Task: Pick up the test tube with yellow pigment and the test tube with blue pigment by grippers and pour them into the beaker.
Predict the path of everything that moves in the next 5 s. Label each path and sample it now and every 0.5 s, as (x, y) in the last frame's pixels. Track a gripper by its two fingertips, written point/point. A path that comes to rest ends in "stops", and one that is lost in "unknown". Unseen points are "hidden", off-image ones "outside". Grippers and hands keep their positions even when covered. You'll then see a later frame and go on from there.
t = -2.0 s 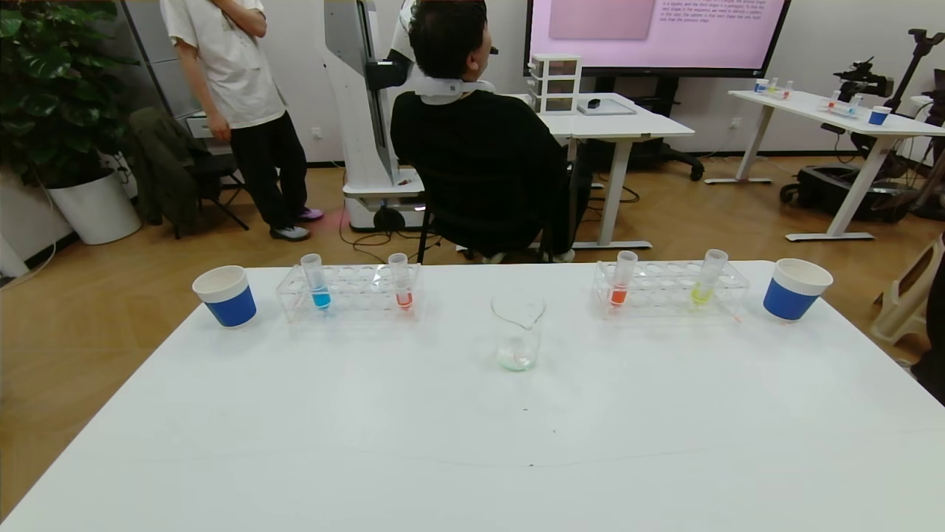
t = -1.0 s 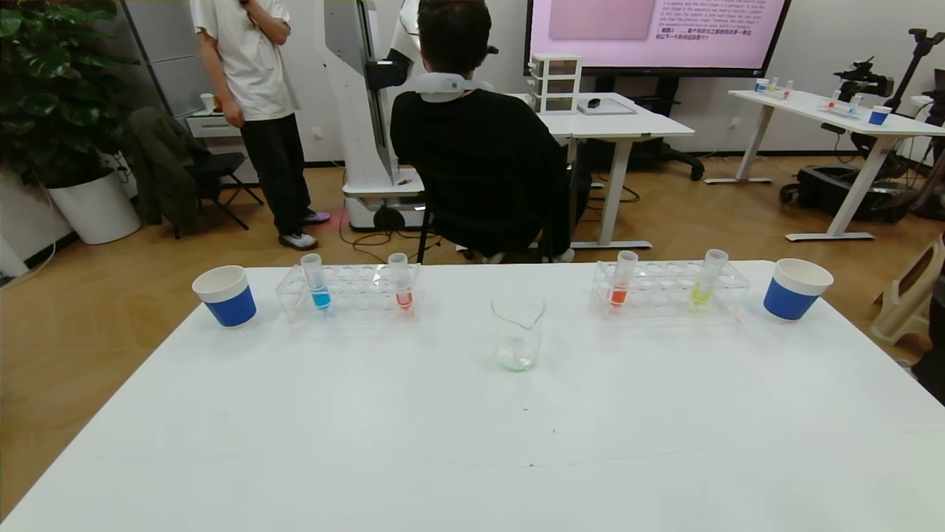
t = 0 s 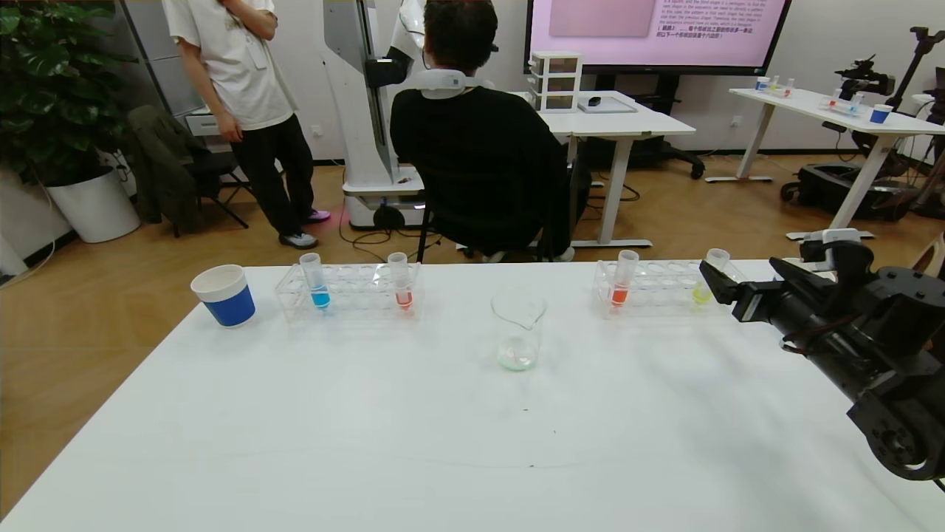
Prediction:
test tube with yellow pigment: (709, 278) (709, 278) (709, 278) (708, 277) (708, 275) (713, 265) (725, 235) (700, 224) (630, 196) (568, 211) (537, 242)
right gripper: (701, 265)/(772, 260) (693, 264)/(760, 261) (688, 263)/(748, 261) (695, 260)/(737, 260) (702, 256)/(727, 257) (706, 246)/(733, 247) (718, 214)/(747, 216) (691, 200)/(719, 201) (619, 177)/(648, 173) (553, 203)/(580, 189) (519, 249)/(535, 222)

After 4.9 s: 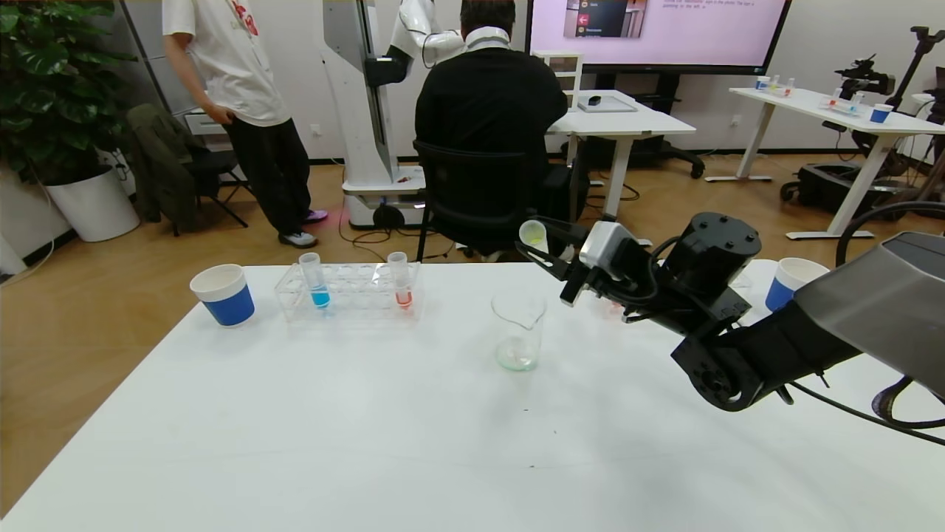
test tube with yellow pigment: (537, 241) (536, 250) (534, 248) (536, 255) (537, 261) (537, 256) (536, 252) (534, 249) (534, 248) (532, 249) (546, 243)
right gripper: (518, 247)/(536, 220) (521, 263)/(530, 232) (521, 262)/(529, 231) (523, 271)/(529, 242) (524, 280)/(530, 253) (523, 277)/(528, 250) (522, 274)/(526, 248) (520, 272)/(524, 247) (519, 272)/(522, 248) (519, 274)/(522, 251) (533, 261)/(541, 241)

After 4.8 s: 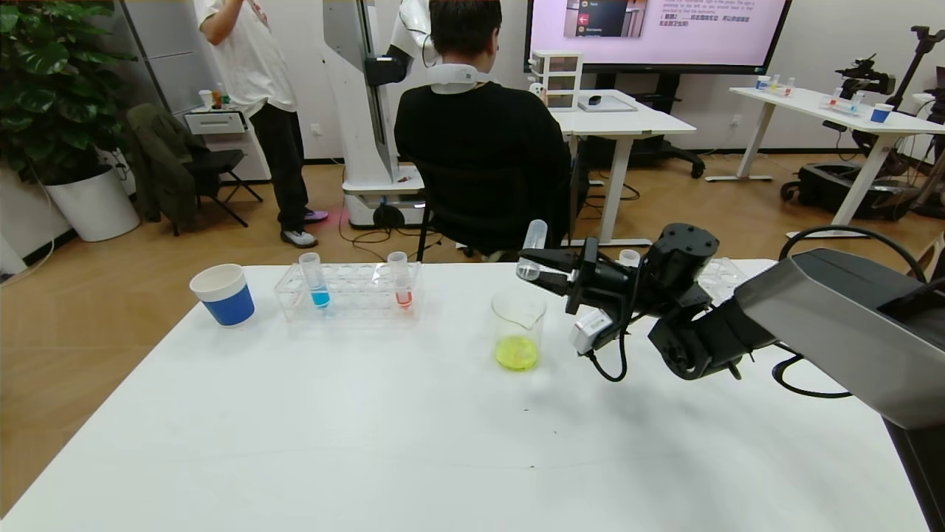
test tube with yellow pigment: (532, 250) (567, 232) (602, 215) (657, 217) (757, 224) (825, 227) (838, 238) (817, 259) (798, 277) (787, 282) (786, 282)
right gripper: (518, 275)/(521, 253) (555, 240)/(570, 224) (592, 205)/(618, 196) (650, 195)/(682, 193) (750, 199)/(783, 200) (819, 202)/(852, 203) (832, 213)/(865, 214) (813, 232)/(845, 233) (790, 237)/(846, 236) (737, 210)/(806, 205) (729, 152)/(806, 146)

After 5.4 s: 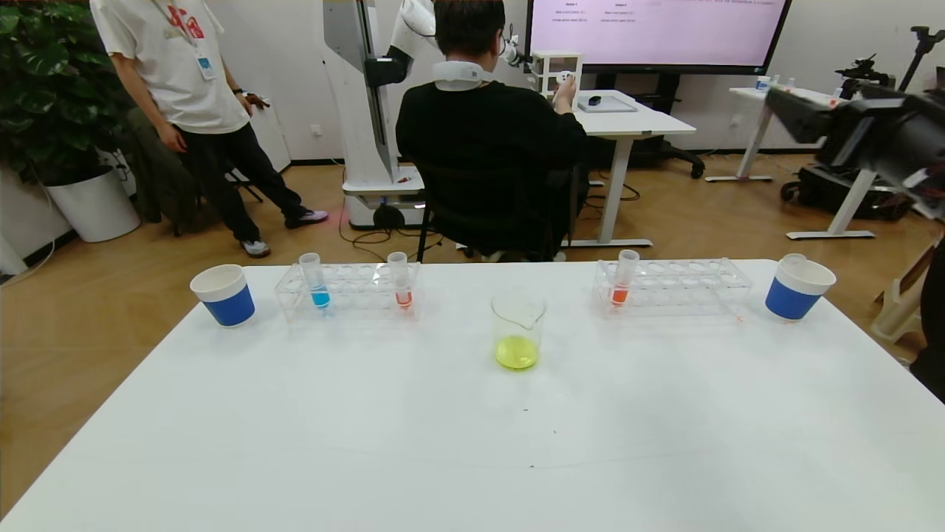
left gripper: outside outside outside outside outside outside outside outside outside (217, 242)/(291, 246) (248, 283)/(315, 285)

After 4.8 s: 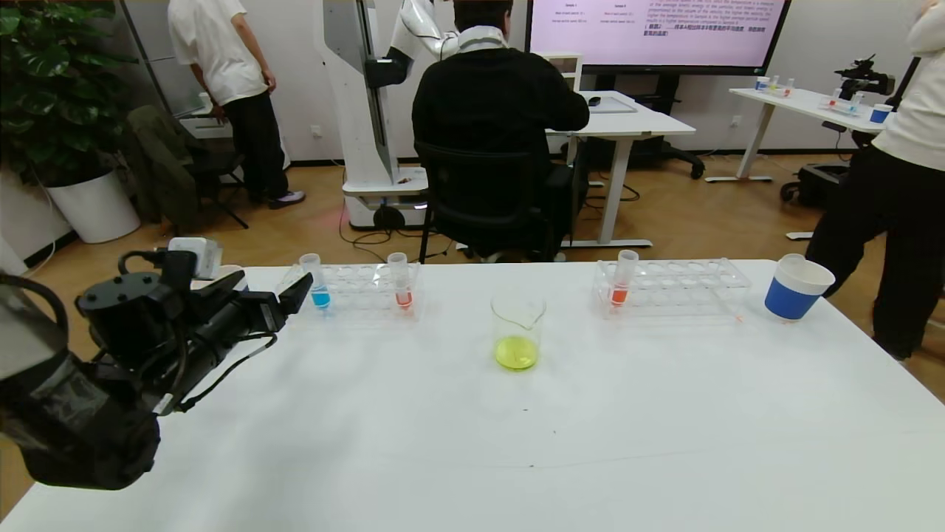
test tube with blue pigment: (316, 282) (316, 282) (316, 282) (316, 282) (316, 280) (315, 264) (314, 248) (321, 231) (384, 204) (480, 207) (508, 238)
left gripper: (242, 272)/(310, 275) (258, 295)/(322, 297) (278, 272)/(340, 272) (286, 267)/(342, 267) (292, 265)/(333, 265) (292, 248)/(327, 248) (292, 231)/(322, 231) (299, 213)/(324, 214) (368, 181)/(391, 187) (471, 187)/(492, 204) (508, 220)/(520, 247)

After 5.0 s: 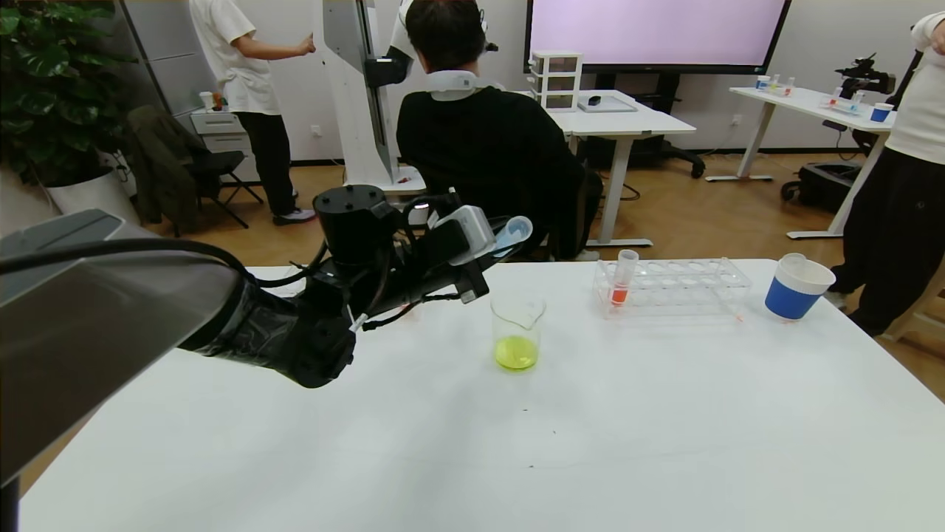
test tube with blue pigment: (508, 238) (507, 246) (505, 255) (508, 255) (508, 252) (501, 247) (501, 245) (501, 244) (495, 236) (422, 218) (325, 197)
left gripper: (508, 220)/(520, 247) (509, 233)/(516, 259) (509, 245)/(513, 272) (515, 250)/(514, 274) (515, 252)/(514, 275) (510, 249)/(507, 272) (509, 250)/(506, 272) (512, 254)/(505, 272) (505, 236)/(502, 259) (423, 210)/(429, 227) (314, 183)/(331, 188)

